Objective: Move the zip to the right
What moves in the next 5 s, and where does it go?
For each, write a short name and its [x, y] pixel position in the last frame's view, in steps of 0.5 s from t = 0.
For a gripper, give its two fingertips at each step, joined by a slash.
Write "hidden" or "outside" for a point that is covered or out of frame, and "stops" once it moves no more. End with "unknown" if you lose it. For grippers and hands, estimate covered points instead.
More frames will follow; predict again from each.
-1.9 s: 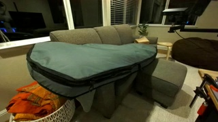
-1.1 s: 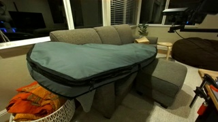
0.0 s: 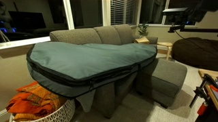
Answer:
black robot gripper: [191, 21]/[200, 16] [194, 20]/[203, 16] [190, 23]/[199, 20] [174, 32]/[182, 30] [152, 40]/[160, 37] [134, 48]/[146, 42] [118, 55]/[133, 47] [106, 58]/[122, 51] [97, 64]/[114, 56] [94, 71]/[113, 62] [95, 80]/[114, 69]

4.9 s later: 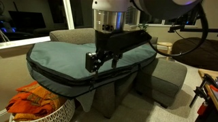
black robot gripper: [95, 79]/[114, 68] [93, 83]/[112, 72] [93, 84]/[113, 73] [92, 87]/[111, 76] [90, 90]/[109, 79] [88, 93]/[106, 82] [87, 93]/[105, 83] [87, 92]/[104, 82] stops

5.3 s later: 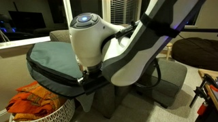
black robot gripper: [87, 90]/[104, 82] [86, 92]/[103, 83] [84, 93]/[100, 85] [85, 92]/[98, 86] [86, 92]/[96, 87] [87, 91]/[94, 88] [89, 90]/[91, 88] [89, 89]/[91, 88] [91, 88]/[93, 87] [94, 87]/[96, 86] [97, 86]/[99, 85]

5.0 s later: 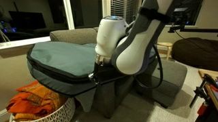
black zipper pull: [96, 83] [101, 82] [107, 80] [111, 79] [114, 77] [117, 77] [119, 75] [121, 75] [122, 74] [123, 74] [124, 73]
black robot gripper: [97, 86]/[99, 85] [103, 85]/[105, 84] [109, 83]/[110, 82] [112, 82]/[114, 81] [116, 81]/[118, 80] [118, 80]/[120, 79] [121, 78]/[122, 77] [122, 77]/[123, 76] [123, 77]/[124, 76] [124, 77]/[126, 76] [125, 76]/[127, 75]

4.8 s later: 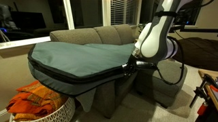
black zipper pull: [124, 74] [124, 73] [126, 73] [127, 72] [128, 72] stops
black robot gripper: [125, 76]/[127, 75] [125, 76]/[127, 75] [127, 75]/[129, 74] [128, 75]/[129, 74] [129, 74]/[131, 73] [129, 74]/[132, 72] [129, 74]/[133, 72] [129, 74]/[136, 73] [128, 76]/[139, 73] [130, 78]/[142, 75] [131, 77]/[143, 74]

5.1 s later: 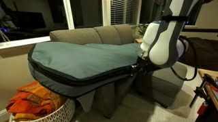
black robot gripper: [131, 77]/[143, 74] [129, 75]/[141, 72] [128, 75]/[139, 72] [127, 75]/[138, 72] [126, 75]/[137, 72] [126, 75]/[137, 72] [126, 75]/[136, 72] [127, 75]/[135, 73] [128, 75]/[131, 74] stops

